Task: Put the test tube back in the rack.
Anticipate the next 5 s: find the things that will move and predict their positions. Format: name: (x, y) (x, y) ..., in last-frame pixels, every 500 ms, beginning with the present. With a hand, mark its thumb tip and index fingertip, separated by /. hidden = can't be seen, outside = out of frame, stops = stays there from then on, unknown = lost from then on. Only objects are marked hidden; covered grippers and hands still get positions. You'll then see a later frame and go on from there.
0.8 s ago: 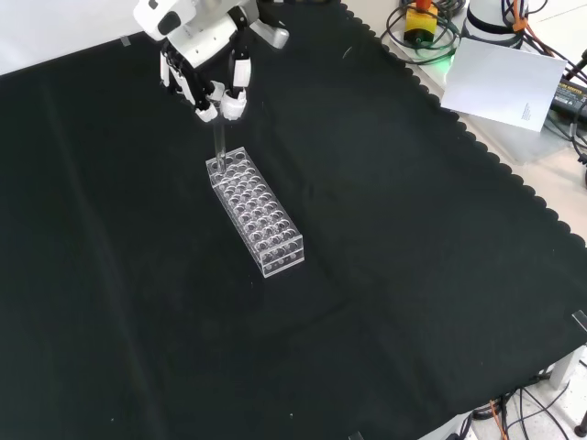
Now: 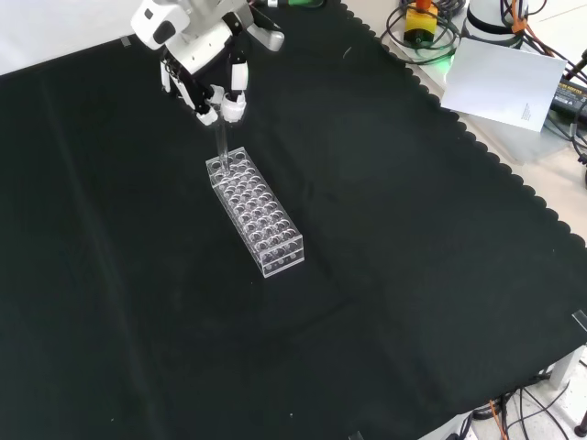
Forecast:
clear test tube: (221, 140) (226, 148) (227, 154) (227, 157) (226, 159) (226, 162) (226, 165) (226, 169) (226, 172) (227, 176) (229, 179)
white five-fingered robot hand: (230, 117)/(211, 120) (234, 125)/(215, 129) (236, 130)/(216, 135) (234, 134)/(215, 138) (233, 136)/(214, 140) (233, 139)/(214, 144) (233, 143)/(214, 148) (233, 148)/(214, 153) (232, 153)/(214, 158) (234, 159)/(216, 165) (236, 166)/(218, 172)

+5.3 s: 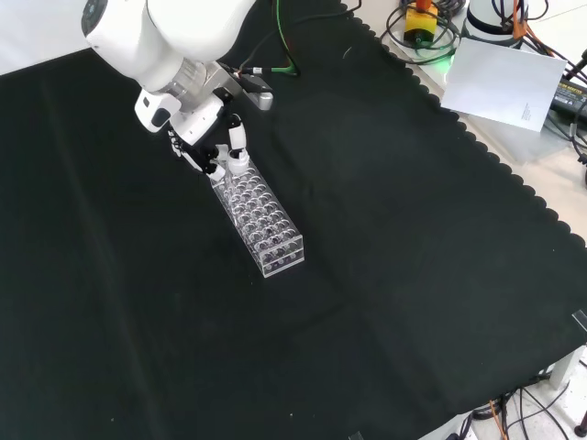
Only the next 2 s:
white five-fingered robot hand: (237, 170)/(219, 176) (236, 164)/(211, 173) (235, 158)/(203, 171) (233, 142)/(188, 158) (234, 111)/(177, 123)

